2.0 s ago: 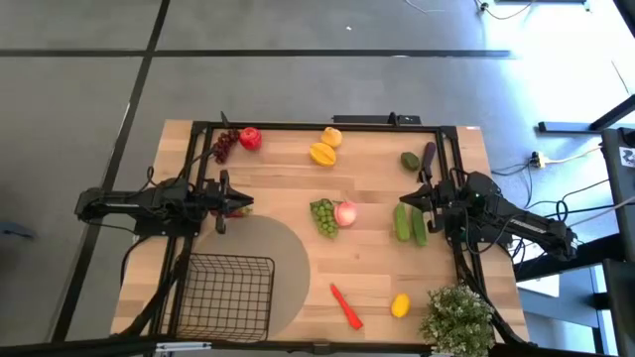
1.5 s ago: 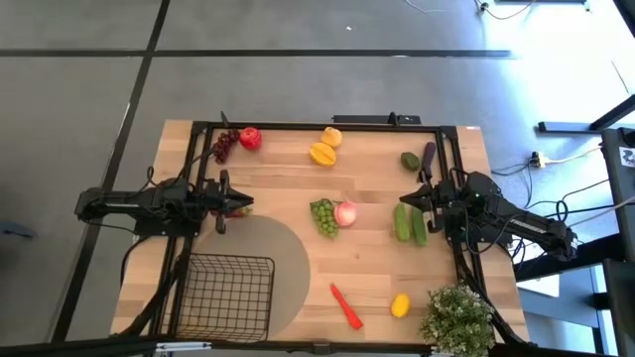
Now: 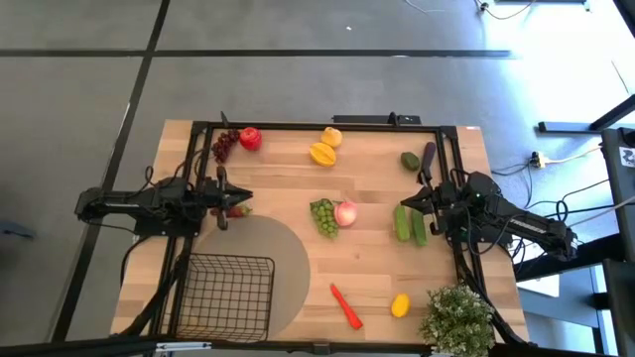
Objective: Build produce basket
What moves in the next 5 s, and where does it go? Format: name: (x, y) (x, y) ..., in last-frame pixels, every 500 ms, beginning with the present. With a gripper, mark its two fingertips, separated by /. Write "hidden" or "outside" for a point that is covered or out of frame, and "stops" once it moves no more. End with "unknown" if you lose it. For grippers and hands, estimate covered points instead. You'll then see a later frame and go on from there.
robot's left gripper: (252, 193)/(252, 195) (246, 181)/(246, 183) (250, 188)/(250, 190) (252, 191)/(253, 192) (250, 164)/(252, 165) (244, 141)/(246, 141) (248, 138)/(250, 138) (253, 144)/(255, 143) (254, 144)/(256, 144) (244, 136)/(249, 137) (249, 132)/(254, 133)
robot's right gripper: (401, 204)/(401, 204) (401, 203)/(401, 203) (401, 203)/(401, 203) (401, 203)/(401, 203) (400, 193)/(400, 193) stops

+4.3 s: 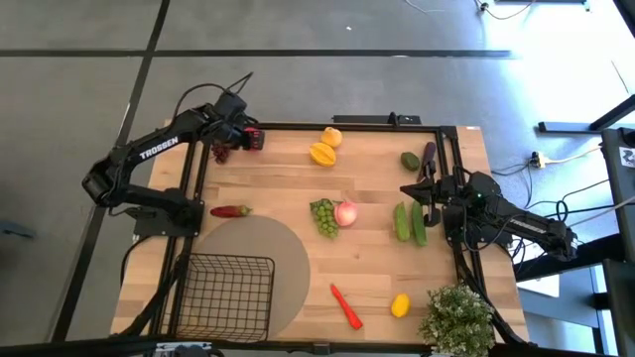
robot's left gripper: (252, 144)/(256, 144) (246, 131)/(252, 132) (249, 133)/(254, 135) (251, 134)/(255, 136) (251, 135)/(256, 136) (252, 131)/(257, 133) stops

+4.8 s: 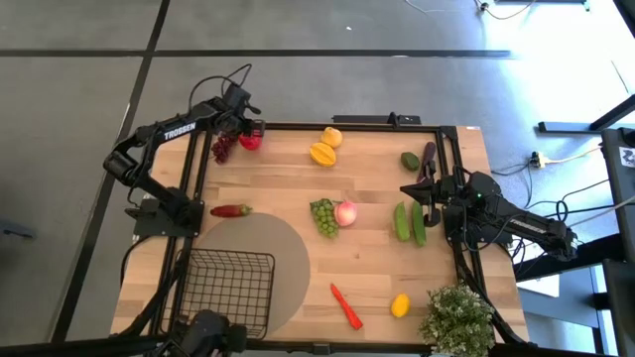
robot's left gripper: (246, 129)/(251, 130) (246, 131)/(251, 132) (248, 131)/(251, 131) (248, 130)/(251, 131) (248, 131)/(251, 131) (248, 131)/(251, 132) (249, 132)/(251, 132) (250, 132)/(250, 132) (249, 132)/(249, 132) (250, 130)/(250, 130) (240, 122)/(240, 122)
robot's right gripper: (400, 189)/(400, 189) (400, 189)/(400, 189) (400, 189)/(400, 189) (400, 189)/(400, 189) (400, 189)/(400, 189) (400, 189)/(400, 189) (400, 189)/(400, 189) (400, 189)/(400, 189) (400, 189)/(400, 189) (407, 185)/(407, 185) (408, 179)/(408, 179)

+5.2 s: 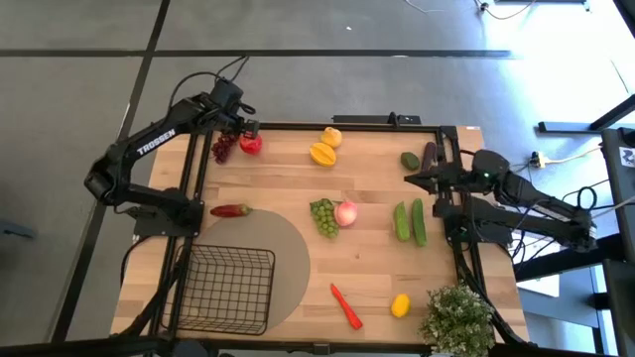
robot's left gripper: (242, 126)/(242, 126) (244, 127)/(244, 127) (248, 130)/(248, 130) (249, 131)/(249, 131) (249, 131)/(249, 131) (253, 135)/(253, 135) stops
robot's right gripper: (402, 180)/(402, 180) (392, 179)/(392, 179) (382, 172)/(382, 172) (374, 165)/(374, 165) stops

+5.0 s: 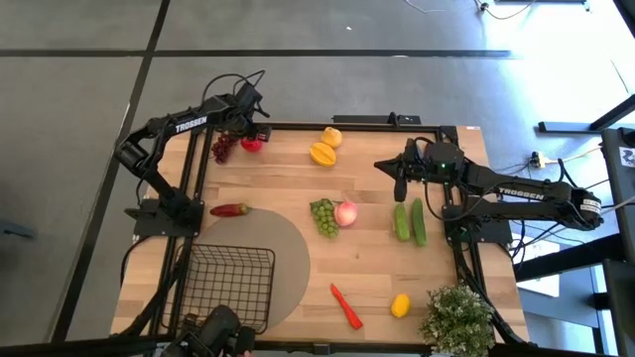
red pomegranate: (252, 141) (252, 141) (253, 141) (253, 141) (253, 137) (253, 150) (253, 168) (253, 185) (251, 214) (248, 242) (241, 268)
robot's left gripper: (250, 134)/(254, 135) (252, 135)/(252, 135) (251, 135)/(251, 135) (251, 135)/(251, 135) (251, 132)/(251, 132) (249, 132)/(249, 132) (246, 155)/(246, 155) (246, 183)/(246, 183) (246, 210)/(246, 210) (237, 237)/(237, 237) (237, 264)/(237, 264)
robot's right gripper: (374, 165)/(374, 165) (374, 165)/(374, 165) (374, 165)/(374, 165) (374, 165)/(374, 165) (374, 165)/(374, 165) (374, 165)/(374, 165) (374, 165)/(374, 165) (373, 167)/(373, 167) (372, 172)/(372, 172) (365, 164)/(365, 164) (350, 165)/(350, 165)

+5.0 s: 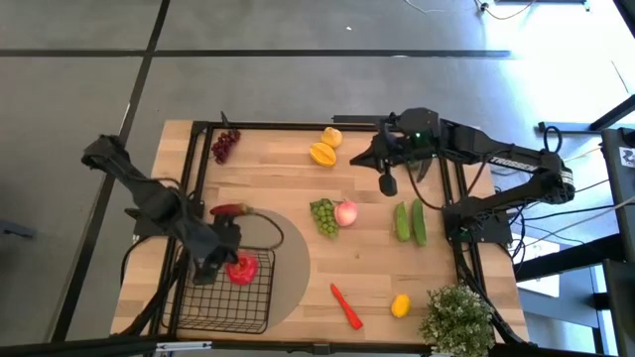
red pomegranate: (241, 268) (246, 271) (250, 275) stops
robot's left gripper: (237, 264)/(237, 264) (242, 271)/(242, 271) (248, 272)/(248, 272) (252, 275)/(252, 275) (251, 276)/(252, 277) (251, 274)/(252, 280) (250, 272)/(251, 277) (253, 218)/(255, 222) (249, 189)/(253, 191) (233, 178)/(238, 179) (226, 174)/(230, 176)
robot's right gripper: (350, 165)/(350, 165) (351, 176)/(351, 176) (351, 176)/(351, 176) (351, 176)/(351, 176) (351, 175)/(351, 175) (351, 175)/(351, 175) (351, 175)/(351, 175) (351, 175)/(351, 175) (352, 177)/(352, 176) (352, 177)/(352, 177) (341, 152)/(341, 152)

